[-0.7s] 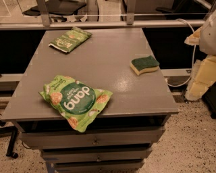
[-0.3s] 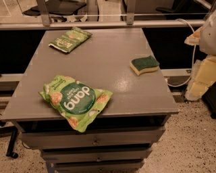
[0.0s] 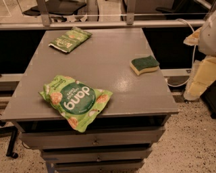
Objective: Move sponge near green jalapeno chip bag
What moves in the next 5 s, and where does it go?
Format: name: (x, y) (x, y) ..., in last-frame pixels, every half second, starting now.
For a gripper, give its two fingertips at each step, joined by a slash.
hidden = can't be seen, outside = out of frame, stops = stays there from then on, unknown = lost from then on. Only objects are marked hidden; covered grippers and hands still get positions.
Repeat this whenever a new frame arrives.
green and yellow sponge: (145, 65) (145, 65) (145, 65) (145, 65) (145, 65) (145, 65) (145, 61) (146, 57) (145, 51) (141, 47) (133, 46)
robot gripper with yellow fingers: (188, 98)/(185, 42) (170, 91)/(171, 44) (158, 84)/(163, 43) (150, 77)/(158, 40) (147, 73)/(158, 40) (147, 71)/(158, 44) (147, 68)/(153, 50) (148, 63)/(150, 52) (148, 57)/(149, 45) (144, 53)/(145, 41) (136, 52)/(137, 40)

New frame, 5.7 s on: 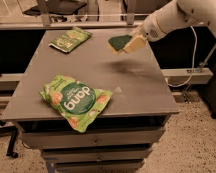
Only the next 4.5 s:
green and yellow sponge: (123, 44) (107, 42) (98, 41) (94, 42) (91, 42) (91, 41) (91, 42) (91, 44) stops
robot gripper with yellow fingers: (126, 50)/(127, 38) (110, 48)/(112, 36) (101, 47)/(103, 36) (95, 47)/(98, 37) (92, 47)/(95, 37) (91, 45)/(94, 36) (89, 47)/(96, 32) (87, 49)/(99, 28) (93, 47)/(109, 26) (99, 44)/(117, 24)

